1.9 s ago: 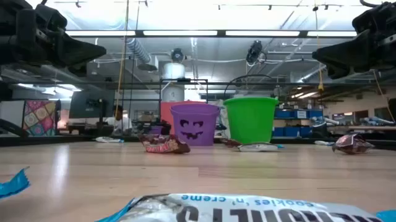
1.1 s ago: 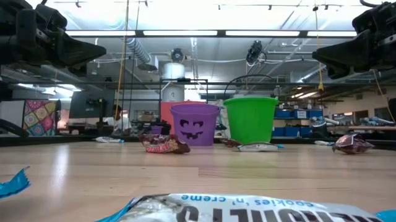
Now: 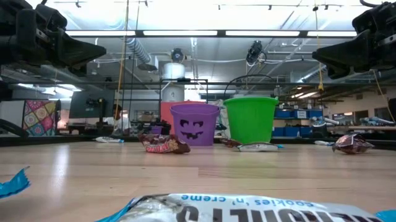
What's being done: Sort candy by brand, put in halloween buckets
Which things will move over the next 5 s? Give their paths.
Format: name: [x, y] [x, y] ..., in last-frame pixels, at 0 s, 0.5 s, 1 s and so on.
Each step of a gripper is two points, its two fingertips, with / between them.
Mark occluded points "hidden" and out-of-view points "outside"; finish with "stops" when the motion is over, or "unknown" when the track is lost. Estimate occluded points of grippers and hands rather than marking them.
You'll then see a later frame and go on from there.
robot's left gripper: [105, 52]/[104, 51] [105, 52]/[104, 51] [105, 52]/[104, 51] [105, 52]/[104, 51] [105, 52]/[104, 51] [105, 52]/[104, 51] [105, 52]/[104, 51] [105, 37]/[104, 36] [110, 52]/[110, 51] [102, 72]/[105, 73] [112, 90]/[115, 92]
robot's right gripper: [316, 54]/[312, 57] [316, 54]/[312, 57] [316, 54]/[312, 57] [317, 30]/[312, 35] outside outside outside [176, 33]/[176, 37] [164, 68]/[164, 70] [157, 1]/[157, 4] outside

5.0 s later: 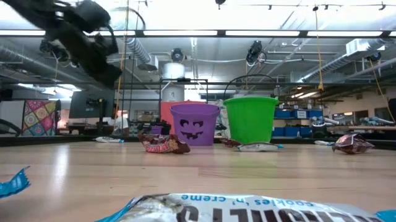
white and blue candy bar: [110, 140] [110, 140] [110, 140] [110, 139] [112, 138] [119, 140] [124, 141] stops
robot's left gripper: [111, 87]/[114, 89] [106, 117]/[108, 120] [106, 125]/[107, 131] [106, 130]/[107, 139] [110, 139]/[110, 139] [120, 145]/[120, 145] [118, 135]/[118, 135] [135, 114]/[134, 118] [128, 130]/[122, 135] [132, 138]/[126, 146] [131, 140]/[127, 145]

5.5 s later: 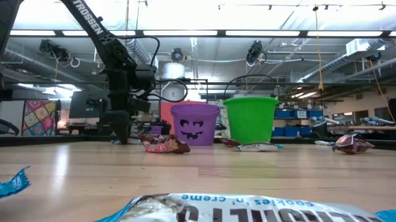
white and blue candy bar: [126, 142] [126, 136] [134, 106] [146, 54] [159, 27] [184, 74] [193, 81] hidden hidden hidden hidden
robot's left gripper: [126, 144]/[123, 146] [123, 145]/[123, 145] [137, 113]/[137, 113] [151, 17]/[151, 17] [164, 32]/[165, 32] [189, 76]/[189, 75] [194, 84]/[197, 83] [190, 82]/[193, 79] [147, 29]/[146, 22] [129, 42]/[124, 33] [127, 35]/[121, 25]
robot's right gripper: outside outside outside outside [280, 6]/[281, 9] [289, 4]/[289, 7] outside/[287, 1] outside outside [275, 61]/[275, 64] [260, 98]/[260, 99]

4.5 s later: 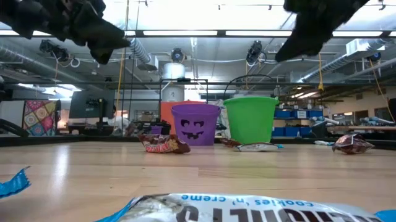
brown candy packet: [164, 144] [164, 144] [164, 144] [164, 144] [164, 144] [164, 144] [151, 144] [138, 143] [134, 125] [188, 82] [237, 70]
robot's left gripper: [129, 42]/[124, 33] [127, 35]/[121, 25] [128, 46]/[122, 37] [131, 49]/[127, 42] [130, 49]/[125, 41] [130, 49]/[125, 41] [130, 49]/[125, 41] [130, 49]/[125, 41] [130, 49]/[125, 42] [130, 49]/[125, 41] [136, 50]/[132, 42]
robot's right gripper: [275, 61]/[275, 64] [260, 98]/[260, 99] [232, 103]/[232, 105] [188, 113]/[188, 115] [176, 122]/[178, 125] [178, 126]/[182, 128] [165, 137]/[172, 138] [139, 149]/[148, 148] [145, 145]/[145, 145] [207, 64]/[207, 64] [253, 68]/[254, 68]

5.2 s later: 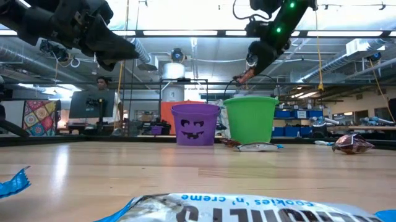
brown candy packet: [246, 76] [243, 88] hidden hidden hidden hidden hidden hidden hidden hidden hidden
robot's left gripper: [138, 57]/[134, 50] [140, 62]/[137, 56] [140, 62]/[137, 55] [141, 60]/[138, 53] [145, 50]/[142, 43] [144, 53]/[141, 46] [142, 57]/[139, 50] [143, 57]/[139, 50] [143, 56]/[139, 49] [142, 58]/[138, 52] [139, 62]/[135, 55]
robot's right gripper: [256, 74]/[256, 74] [252, 75]/[254, 75] [238, 66]/[240, 67] [267, 79]/[268, 78] [322, 115]/[328, 111] [330, 115]/[337, 112] [330, 118]/[337, 115] [321, 90]/[328, 88] [323, 102]/[330, 100] [321, 124]/[328, 123] [319, 136]/[327, 135]

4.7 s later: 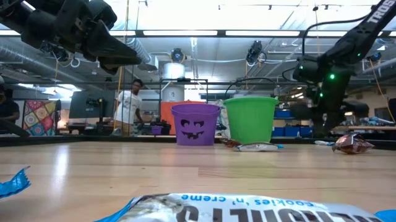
green bucket: [251, 120] [251, 120] [251, 120] [248, 119] [248, 119] [249, 120] [246, 120] [244, 120] stops
robot's left gripper: [139, 61]/[135, 55] [138, 61]/[133, 54] [136, 65]/[130, 58] [135, 65]/[130, 59] [136, 65]/[130, 59] [134, 64]/[128, 58] [134, 64]/[127, 58] [134, 64]/[127, 58] [134, 63]/[127, 56] [133, 61]/[125, 54] [135, 49]/[127, 41]
robot's right gripper: [317, 134]/[325, 134] [318, 139]/[324, 138] [314, 134]/[315, 134] [295, 127]/[296, 127] [308, 126]/[309, 126] [303, 125]/[303, 125] [323, 131]/[323, 131] [325, 132]/[325, 132] [326, 132]/[326, 132] [329, 135]/[330, 135] [324, 142]/[324, 142]

